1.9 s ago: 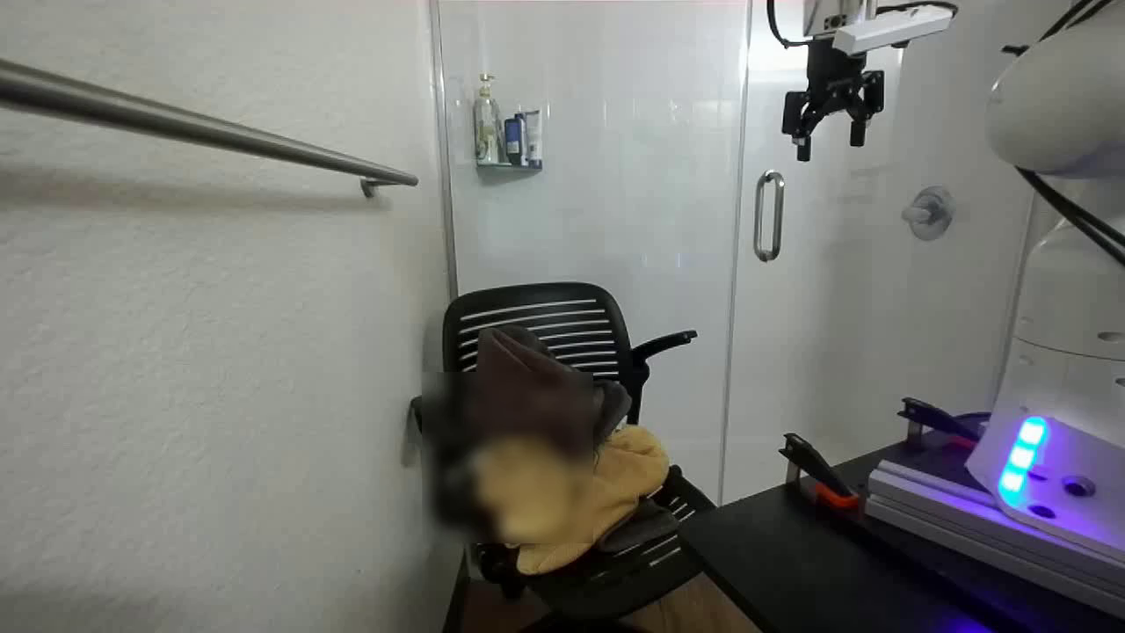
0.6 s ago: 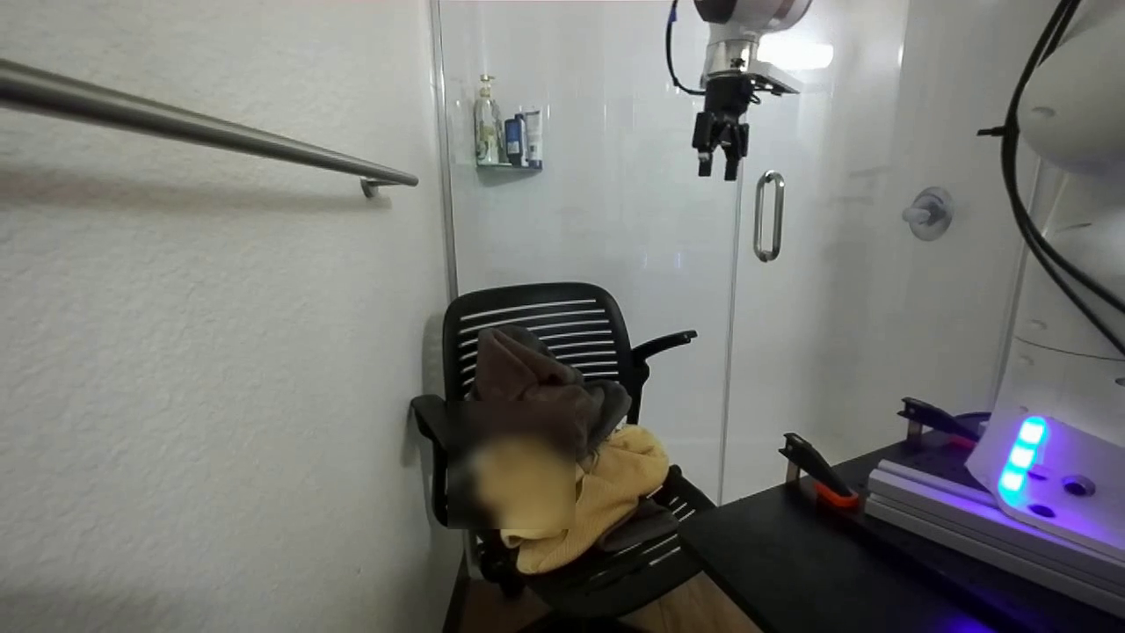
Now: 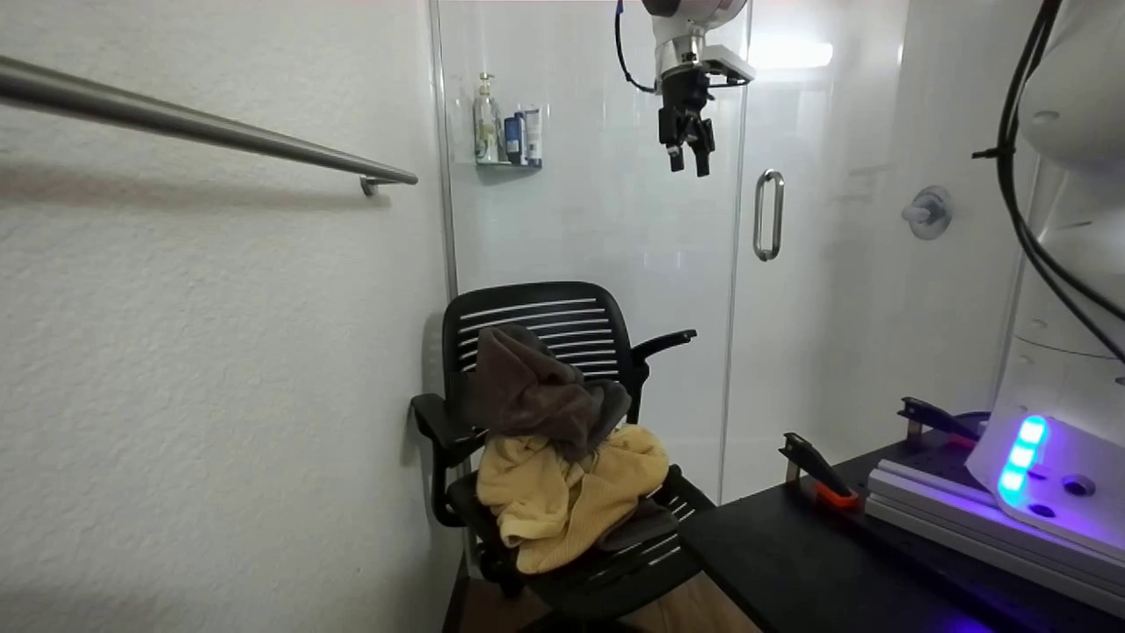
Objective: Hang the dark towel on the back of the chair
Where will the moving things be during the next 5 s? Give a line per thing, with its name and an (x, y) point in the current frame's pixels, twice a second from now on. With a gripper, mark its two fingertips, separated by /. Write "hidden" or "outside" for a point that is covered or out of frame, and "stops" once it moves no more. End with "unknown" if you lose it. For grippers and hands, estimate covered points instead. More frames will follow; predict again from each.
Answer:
gripper: (703, 177)/(680, 173) (666, 253)/(644, 253) (622, 298)/(608, 305) (645, 284)/(627, 287) (619, 254)/(608, 248) (614, 247)/(604, 237) (580, 285)/(574, 268) (559, 282)/(549, 259) (544, 319)/(524, 307) (522, 325)/(490, 328) (526, 323)/(494, 329)

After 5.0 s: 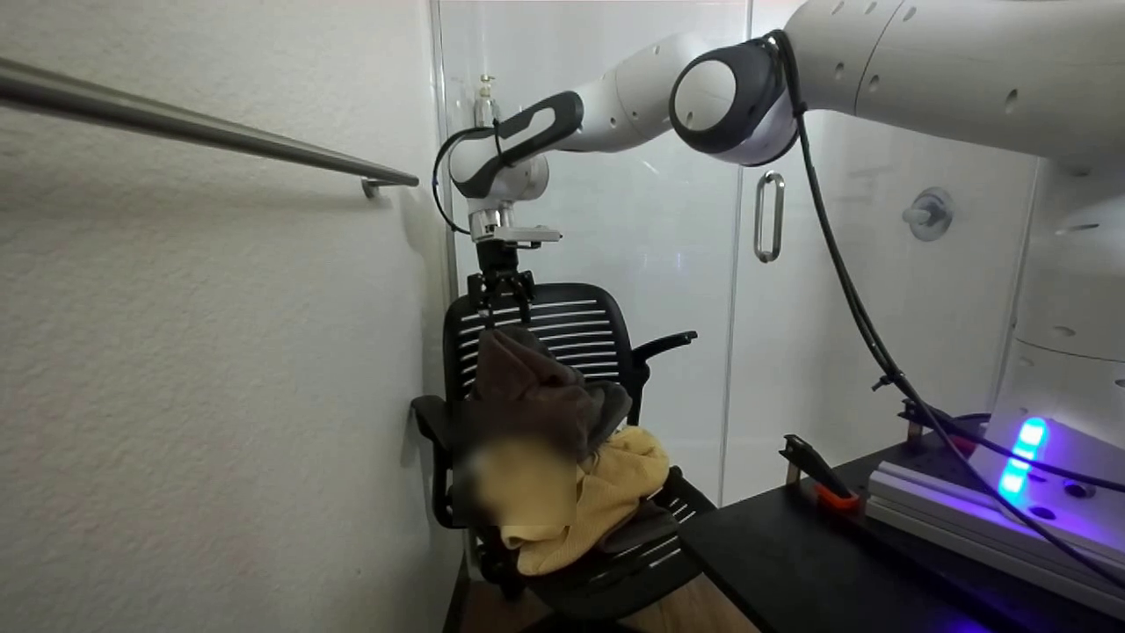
dark brown towel: (541, 394) (541, 394) (541, 394) (541, 395) (541, 395) (540, 394) (536, 380) (534, 330) (552, 277) (585, 235) (619, 194)
gripper: (526, 323)/(494, 329) (537, 326)/(514, 335) (512, 325)/(493, 332) (502, 345)/(483, 349) (499, 359)/(489, 362) (495, 358)/(492, 358) (497, 321)/(493, 322) (498, 239)/(494, 240) (522, 161)/(517, 163) (550, 114)/(546, 116) (607, 54)/(601, 56)

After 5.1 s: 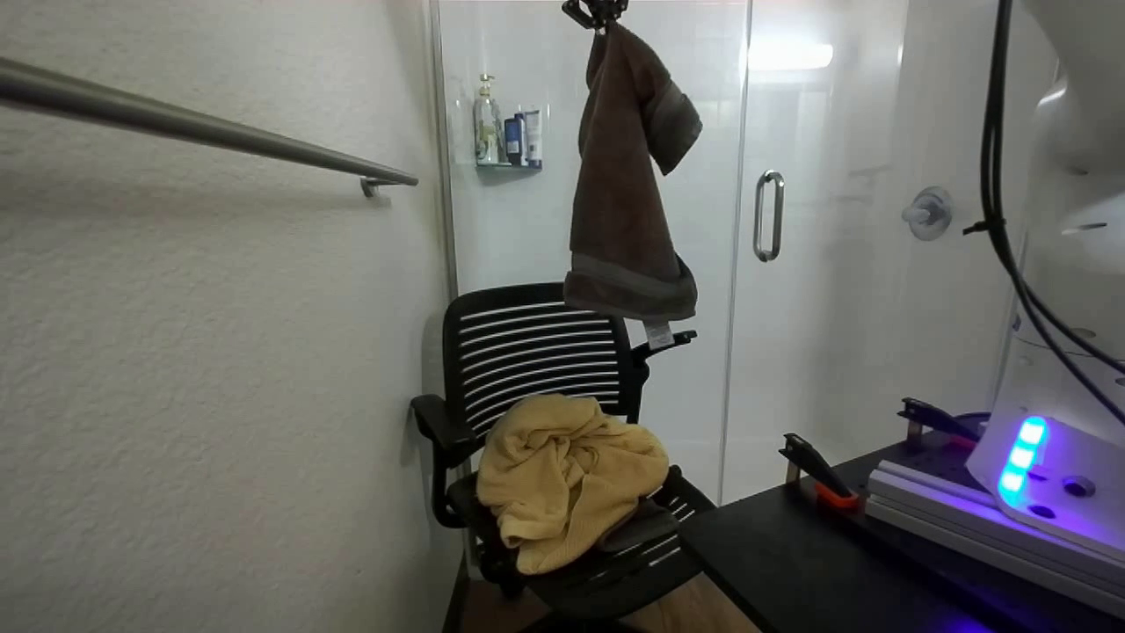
dark brown towel: (628, 183) (609, 192) (591, 200) (570, 190) (528, 174) (506, 164) (497, 159) (488, 155) (471, 163) (469, 172) (506, 179)
gripper: (618, 45)/(613, 48) (603, 78)/(599, 81) (589, 103)/(585, 105) (553, 87)/(549, 88) (515, 79)/(512, 81) (518, 56)/(516, 59) (518, 67)/(516, 69) (502, 60)/(500, 63) (462, 51)/(459, 53) (471, 75)/(468, 77) (511, 78)/(509, 82)

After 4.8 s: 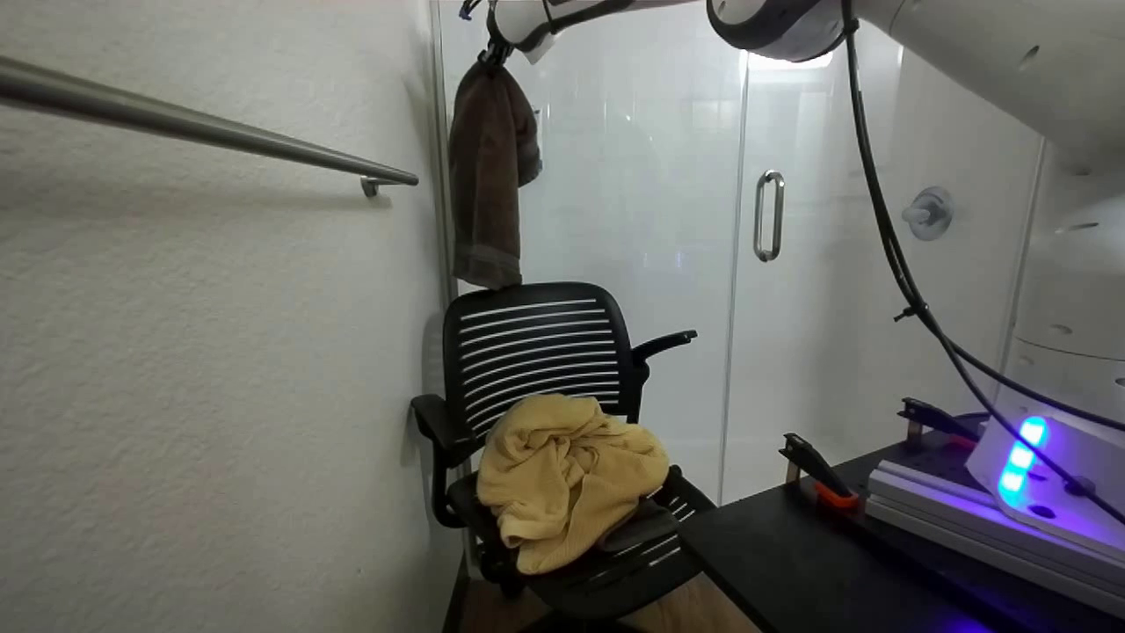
dark brown towel: (490, 172) (530, 189) (542, 181) (553, 171) (548, 172) (527, 181) (512, 178) (496, 174) (500, 192) (498, 174) (505, 175)
gripper: (495, 73)/(492, 76) (535, 91)/(533, 95) (556, 87)/(553, 91) (569, 45)/(566, 49) (539, 72)/(536, 76) (521, 79)/(518, 82) (509, 73)/(505, 76) (500, 75)/(497, 78) (498, 109)/(495, 112) (509, 74)/(507, 77) (519, 76)/(517, 79)

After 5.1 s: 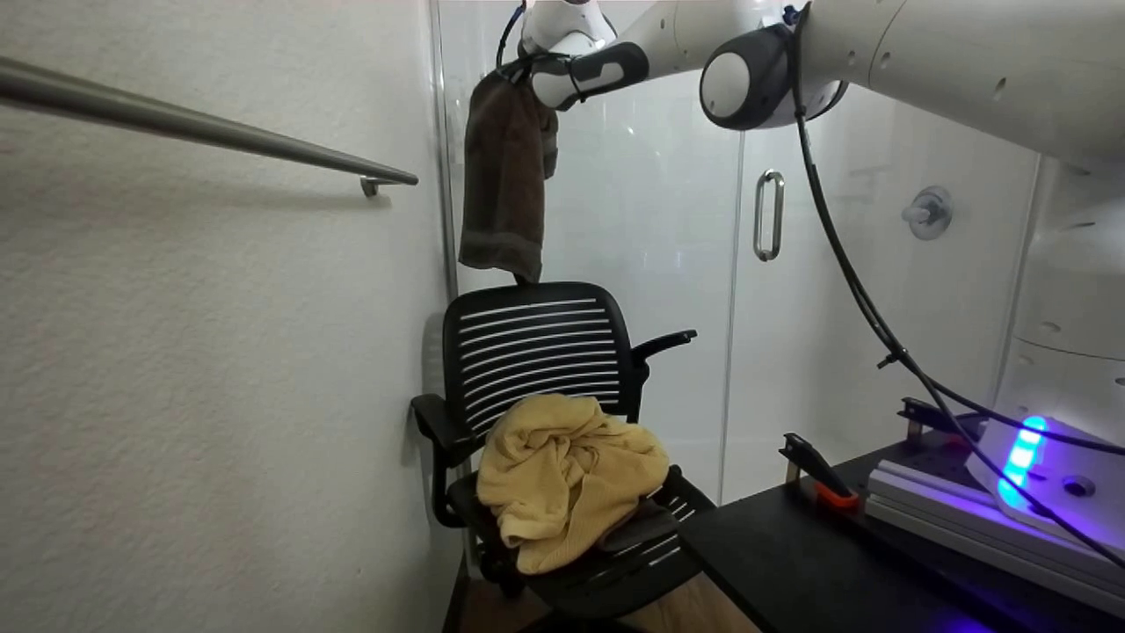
dark brown towel: (506, 176) (511, 191) (516, 207) (521, 222) (526, 237) (526, 238) (526, 236) (528, 236) (529, 236) (517, 221) (508, 199)
gripper: (519, 78)/(517, 81) (515, 98)/(513, 102) (514, 119)/(512, 123) (519, 158)/(518, 161) (528, 175)/(527, 178) (524, 169)/(522, 170) (530, 164)/(528, 165) (540, 172)/(538, 175) (528, 161)/(526, 164) (508, 144)/(506, 148) (500, 103)/(500, 107)

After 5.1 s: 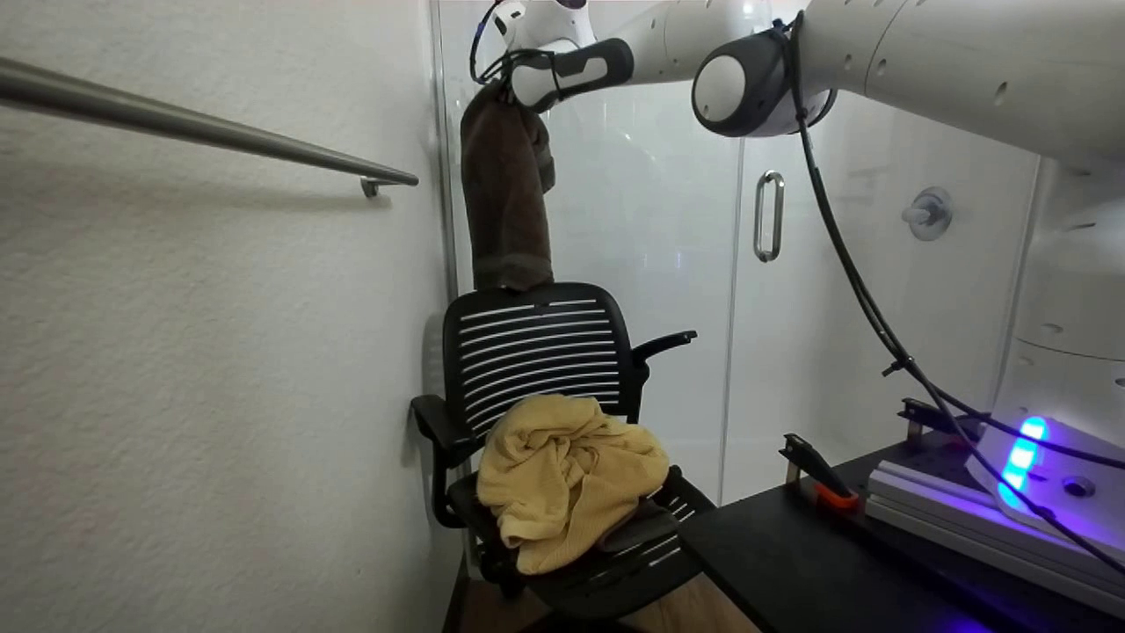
dark brown towel: (506, 192) (505, 177) (507, 180) (511, 186) (505, 182) (489, 174) (485, 185) (492, 206) (500, 227) (505, 238) (507, 228)
gripper: (499, 93)/(498, 98) (497, 72)/(497, 77) (511, 88)/(510, 93) (508, 90)/(507, 94) (500, 92)/(500, 97) (478, 58)/(478, 63) (486, 92)/(485, 98) (489, 136)/(489, 141) (497, 160)/(497, 164) (503, 164)/(502, 166) (501, 152)/(499, 153)

